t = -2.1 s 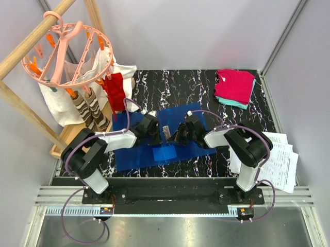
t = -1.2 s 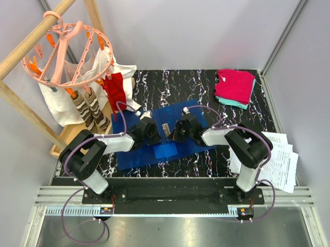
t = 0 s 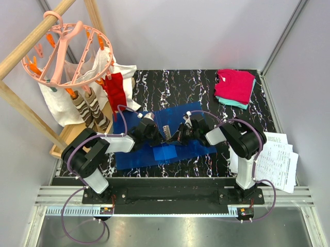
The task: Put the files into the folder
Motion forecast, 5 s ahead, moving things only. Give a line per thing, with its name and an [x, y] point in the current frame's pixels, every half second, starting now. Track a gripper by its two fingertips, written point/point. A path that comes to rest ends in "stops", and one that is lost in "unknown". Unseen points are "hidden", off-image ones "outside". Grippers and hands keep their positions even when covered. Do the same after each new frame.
blue folder: [161, 135] [161, 135] [163, 134] [161, 135] [156, 137] [153, 140] stops
robot's left gripper: [165, 141]/[165, 141] [165, 141]/[165, 141] [165, 139]/[165, 139] [164, 139]/[164, 139] [157, 143]/[158, 143] [148, 131]/[159, 132] [127, 120]/[140, 121] [130, 125]/[143, 125] [135, 131]/[149, 129] [145, 142]/[157, 139] [154, 136]/[166, 132]
robot's right gripper: [168, 142]/[168, 142] [169, 142]/[169, 142] [173, 142]/[173, 142] [176, 136]/[176, 136] [174, 131]/[176, 131] [160, 135]/[169, 137] [146, 137]/[153, 139] [138, 125]/[147, 125] [148, 119]/[161, 119] [187, 133]/[202, 137] [194, 138]/[209, 143]

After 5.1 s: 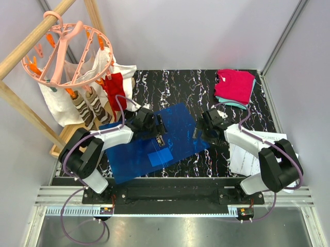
printed form sheet: [260, 161] [260, 161] [260, 161] [260, 161] [256, 157] [247, 149] [244, 148] [244, 148] [244, 148] [243, 145] [243, 143]
printed form sheet: [266, 167] [266, 167] [266, 167] [265, 166] [261, 162] [252, 152] [249, 151] [249, 151] [249, 151] [247, 147] [246, 144]
dense text sheet: [258, 151] [258, 151] [258, 151] [258, 151] [255, 148] [245, 140] [241, 140] [241, 140] [241, 140] [239, 139] [237, 138]
robot's left gripper: [154, 135]/[166, 131] [162, 126]/[176, 126] [212, 130]/[222, 133] [228, 149]/[237, 150] [225, 143]/[234, 147] [210, 128]/[219, 132] [231, 134]/[237, 136] [232, 145]/[237, 145] stops
robot's right gripper: [195, 138]/[210, 143] [206, 129]/[221, 136] [247, 131]/[258, 145] [268, 146]/[274, 163] [254, 139]/[262, 154] [235, 127]/[246, 139] [255, 142]/[262, 158] [264, 155]/[266, 172] [260, 156]/[261, 173] [259, 144]/[261, 161] [258, 137]/[261, 154]

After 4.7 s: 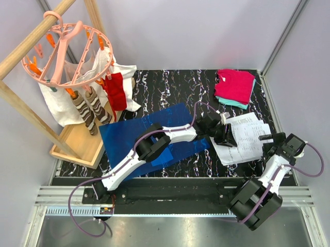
printed form sheet: [243, 143] [242, 143] [242, 140] [227, 116] [195, 117] [180, 129] [184, 135] [183, 137] [180, 133] [178, 131] [177, 131]
printed form sheet: [246, 144] [245, 144] [244, 143] [242, 141] [240, 140] stops
robot's left gripper: [232, 146]/[236, 145] [231, 146]/[236, 145] [228, 142]/[237, 143] [192, 109]/[202, 111] [133, 123]/[147, 123] [133, 126]/[147, 126] [136, 127]/[151, 127] stops
robot's right gripper: [260, 138]/[262, 155] [258, 138]/[261, 152] [268, 140]/[268, 140] [242, 94]/[242, 94] [187, 105]/[187, 105] [192, 116]/[192, 116] [193, 116]/[193, 116] [190, 119]/[190, 119] [187, 114]/[187, 114] [181, 113]/[181, 113] [180, 112]/[180, 112]

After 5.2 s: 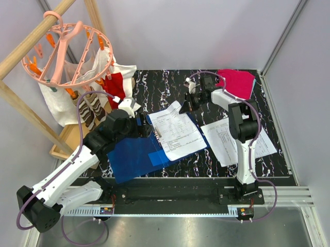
printed form sheet: [239, 139] [239, 139] [239, 139] [239, 139] [239, 139] [239, 139] [239, 139] [239, 139] [238, 137] [241, 133] [242, 130]
robot's left gripper: [138, 127]/[152, 127] [138, 127]/[152, 128] [139, 127]/[153, 128] [142, 127]/[155, 128] [142, 129]/[155, 130] [155, 131]/[168, 133] [213, 129]/[224, 133] [225, 142]/[235, 143] [223, 143]/[233, 143] stops
robot's right gripper: [180, 113]/[180, 113] [179, 114]/[180, 114] [178, 109]/[185, 108] [179, 109]/[191, 110] [174, 108]/[186, 108] [181, 106]/[194, 107] [239, 133]/[250, 145] [260, 148]/[264, 163] [254, 139]/[258, 154] [247, 136]/[251, 149] [247, 133]/[251, 146]

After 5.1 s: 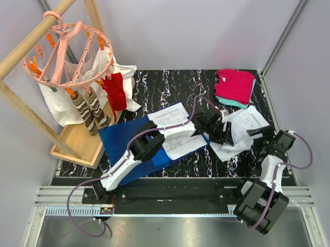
printed form sheet: [242, 129] [241, 126] [241, 127] [239, 135] [239, 133] [240, 131] [245, 125] [210, 104] [173, 113] [174, 123] [179, 130]
robot's left gripper: [222, 143]/[232, 144] [222, 143]/[232, 144] [222, 143]/[232, 143] [222, 143]/[231, 141] [222, 143]/[231, 141] [221, 143]/[230, 142] [222, 128]/[233, 128] [156, 116]/[167, 118] [129, 122]/[144, 123] [134, 123]/[148, 124] [135, 124]/[149, 125]
robot's right gripper: [247, 131]/[252, 145] [245, 128]/[250, 142] [244, 127]/[249, 141] [244, 135]/[249, 150] [246, 135]/[249, 144] [249, 140]/[249, 140] [267, 121]/[267, 121] [212, 95]/[212, 95] [181, 106]/[181, 106] [190, 121]/[190, 121] [192, 123]/[192, 123]

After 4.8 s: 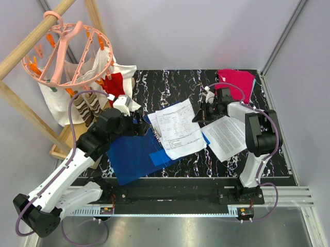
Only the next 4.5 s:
robot's left gripper: [134, 124]/[149, 125] [134, 124]/[149, 125] [134, 124]/[148, 125] [134, 124]/[149, 126] [135, 124]/[149, 126] [136, 125]/[150, 127] [152, 128]/[165, 130] [202, 125]/[213, 129] [216, 131]/[225, 132] [212, 135]/[220, 136]
robot's right gripper: [193, 122]/[193, 122] [187, 122]/[187, 122] [186, 122]/[186, 122] [187, 123]/[190, 121] [188, 121]/[190, 121] [184, 120]/[187, 119] [205, 109]/[221, 111] [232, 129]/[245, 140] [241, 136]/[251, 150] [237, 131]/[245, 145]

